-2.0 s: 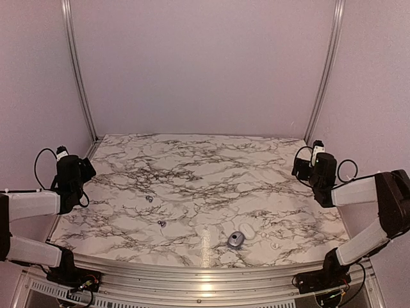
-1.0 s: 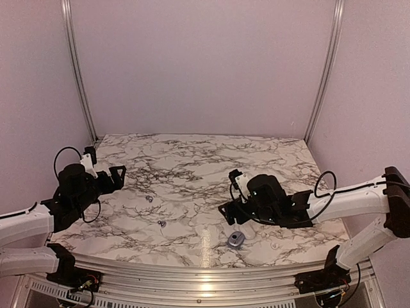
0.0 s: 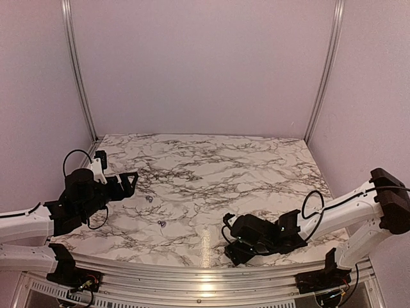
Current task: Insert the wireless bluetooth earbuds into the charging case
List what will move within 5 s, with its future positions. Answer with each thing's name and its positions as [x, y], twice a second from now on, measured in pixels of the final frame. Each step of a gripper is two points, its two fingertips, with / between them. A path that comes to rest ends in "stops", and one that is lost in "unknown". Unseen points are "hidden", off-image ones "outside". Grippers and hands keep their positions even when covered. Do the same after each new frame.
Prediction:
purple charging case: hidden hidden [218, 250] hidden hidden [222, 248] [220, 250] [218, 251] [213, 238] [194, 200] [181, 194]
robot's left gripper: [117, 178]/[137, 174] [116, 178]/[136, 175] [125, 180]/[145, 182] [132, 180]/[151, 185] [133, 181]/[152, 186] [133, 181]/[152, 186] [133, 181]/[152, 186] [133, 181]/[152, 185] [143, 182]/[158, 185] [155, 185]/[162, 185] [169, 195]/[175, 197]
robot's right gripper: [225, 253]/[243, 241] [221, 259]/[231, 251] [217, 260]/[230, 249] [210, 261]/[225, 241] [211, 257]/[226, 239] [218, 261]/[233, 245] [209, 267]/[222, 251] [211, 261]/[220, 253] [207, 244]/[217, 237] [187, 205]/[198, 197] [173, 200]/[184, 191]

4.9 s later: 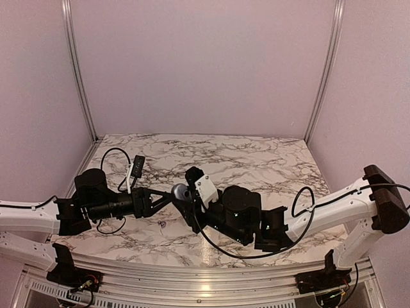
purple charging case: [181, 194] [179, 196] [181, 198] [184, 210] [188, 229] [189, 239] [190, 242] [188, 241] [191, 236] [193, 234] [192, 229]
robot's left gripper: [167, 196]/[173, 197] [174, 194]/[178, 196] [176, 194]/[179, 195] [180, 201]/[183, 205] [187, 225]/[188, 231] [189, 233]/[188, 239] [190, 236]/[190, 243] [189, 231]/[190, 246] [186, 220]/[190, 240] [185, 218]/[190, 237] [176, 206]/[184, 225]
robot's right gripper: [174, 200]/[185, 192] [169, 204]/[180, 194] [165, 208]/[188, 189] [186, 222]/[198, 194] [192, 247]/[194, 229] [192, 250]/[192, 237] [192, 250]/[192, 243] [189, 250]/[189, 244] [192, 245]/[192, 239] [194, 244]/[194, 238] [196, 242]/[195, 236]

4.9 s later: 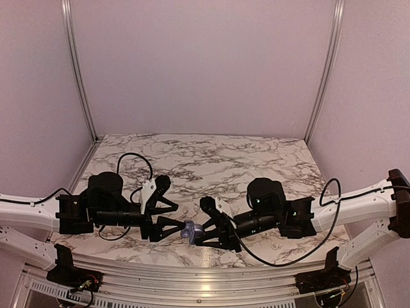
purple charging case: [192, 233] [194, 203] [189, 187] [176, 190] [163, 193] [162, 194] [167, 194] [172, 252] [168, 275] [167, 282] [167, 283]
robot's left gripper: [177, 208]/[184, 226] [166, 201]/[174, 220] [165, 204]/[167, 219] [159, 200]/[158, 213] [157, 200]/[157, 210] [155, 201]/[155, 209] [153, 200]/[153, 206] [156, 203]/[156, 206] [146, 183]/[153, 192] [136, 177]/[147, 182] [135, 177]/[146, 182]
robot's right gripper: [196, 243]/[195, 237] [196, 222]/[197, 217] [189, 200]/[190, 194] [172, 206]/[172, 200] [162, 206]/[162, 201] [158, 207]/[158, 201] [156, 205]/[156, 198] [160, 205]/[160, 203] [163, 227]/[172, 212] [164, 288]/[170, 263] [158, 295]/[166, 272]

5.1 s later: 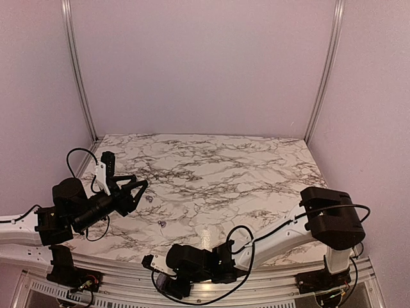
purple charging case: [167, 283] [172, 268] [190, 225] [181, 220] [178, 216] [177, 214] [173, 202] [170, 200] stops
robot's left gripper: [135, 177]/[146, 182] [136, 178]/[147, 183] [161, 190]/[167, 195] [177, 209]/[176, 215] [178, 212]/[178, 214] [177, 210]/[177, 212] [171, 201]/[170, 204] [168, 199]/[168, 203] [167, 199]/[167, 204] stops
robot's right gripper: [159, 290]/[165, 273] [164, 274]/[171, 260] [181, 235]/[188, 216] [174, 227]/[179, 206] [169, 224]/[174, 202] [172, 226]/[183, 192] [187, 217]/[203, 187] [168, 213]/[180, 191] [171, 199]/[182, 182] [181, 197]/[193, 181] [181, 206]/[187, 191]

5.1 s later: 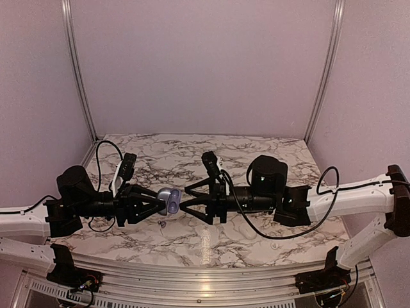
purple charging case: [168, 201] [168, 200] [173, 199] [177, 198] [181, 197] [198, 206] [193, 214] [187, 217] [186, 216] [186, 212] [186, 212]
robot's left gripper: [166, 200]/[165, 204] [165, 199]/[165, 203] [165, 198]/[164, 203] [164, 193]/[163, 207] [157, 186]/[166, 202] [166, 206]/[179, 238] [174, 210]/[183, 239] [178, 200]/[189, 230] [181, 198]/[192, 228] stops
robot's right gripper: [180, 206]/[186, 192] [172, 206]/[174, 199] [171, 202]/[171, 200] [172, 201]/[172, 200] [187, 198]/[188, 197] [208, 205]/[210, 204] [199, 213]/[201, 212] [192, 218]/[194, 217] [192, 218]/[194, 217] [191, 214]/[193, 213] [191, 214]/[193, 213]

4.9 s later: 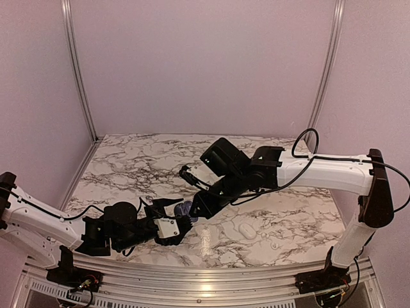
purple charging case: [186, 212] [185, 212] [183, 212] [169, 219] [161, 226] [155, 221] [150, 215] [146, 211] stops
robot's left gripper: [182, 199]/[190, 225] [182, 202]/[189, 224] [181, 201]/[188, 223] [165, 211]/[170, 235] [159, 213]/[163, 238] [147, 204]/[155, 229] [141, 198]/[150, 223] stops
robot's right gripper: [191, 214]/[193, 213] [191, 214]/[193, 213] [185, 215]/[200, 205] [201, 181]/[215, 170] [186, 199]/[201, 188] [157, 195]/[169, 186] [150, 196]/[161, 187] [145, 199]/[154, 193] [148, 198]/[149, 197] [166, 193]/[166, 193] [202, 221]/[203, 221]

